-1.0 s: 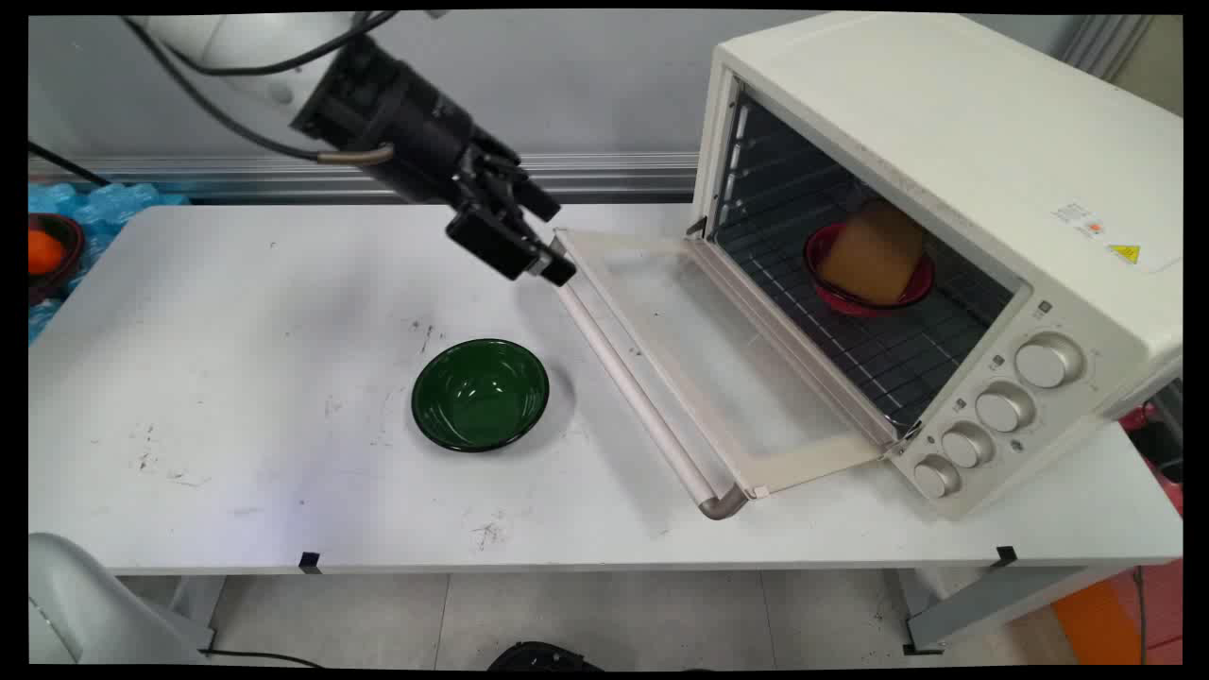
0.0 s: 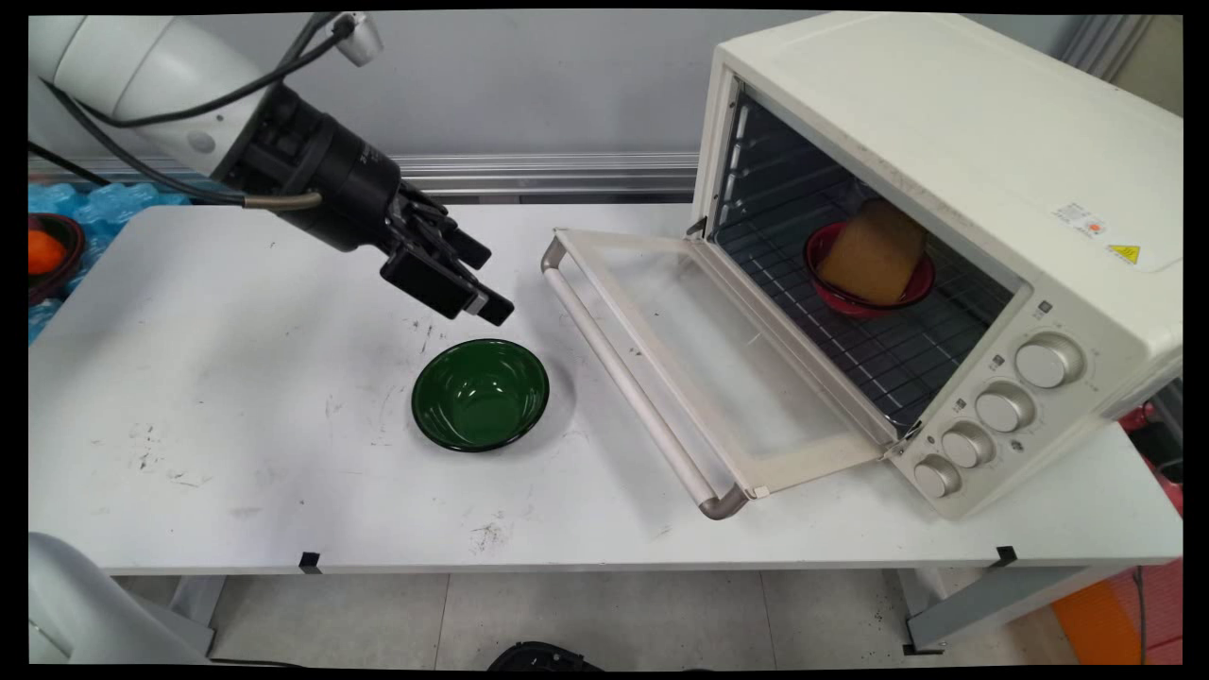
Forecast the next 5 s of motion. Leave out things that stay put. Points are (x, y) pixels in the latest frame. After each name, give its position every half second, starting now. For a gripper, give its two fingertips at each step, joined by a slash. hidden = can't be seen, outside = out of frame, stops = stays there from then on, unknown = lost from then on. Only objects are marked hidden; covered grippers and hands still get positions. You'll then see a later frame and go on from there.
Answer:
toaster oven door with glass window: (703, 357) (703, 357) (703, 357) (703, 357) (703, 357) (703, 357) (703, 357) (705, 354) (713, 347) (733, 329) (768, 300)
robot gripper: (506, 315)/(484, 257) (524, 354)/(497, 294) (553, 398)/(525, 333) (578, 420)/(552, 354) (597, 423)/(571, 359) (603, 400)/(577, 342) (609, 390)/(583, 335) (615, 383)/(588, 328) (624, 370)/(596, 316) (648, 339)/(618, 286) (687, 294)/(655, 245)

